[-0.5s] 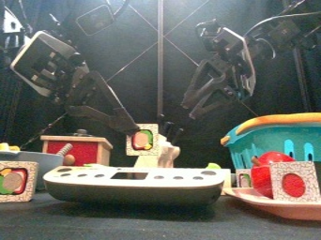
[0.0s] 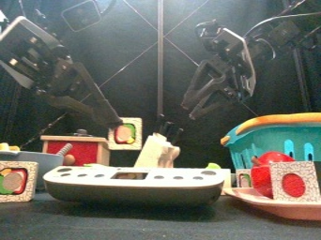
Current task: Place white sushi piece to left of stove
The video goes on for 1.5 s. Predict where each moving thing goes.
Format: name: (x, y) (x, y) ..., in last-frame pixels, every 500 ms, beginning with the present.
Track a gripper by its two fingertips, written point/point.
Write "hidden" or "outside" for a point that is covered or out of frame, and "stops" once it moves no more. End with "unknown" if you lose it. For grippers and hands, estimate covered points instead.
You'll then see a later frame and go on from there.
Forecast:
white sushi piece: (125, 134) (59, 127) (6, 121) hidden
right gripper: (184, 107)/(192, 118) (184, 110)/(192, 121) (184, 112)/(193, 123) (184, 114)/(193, 124)

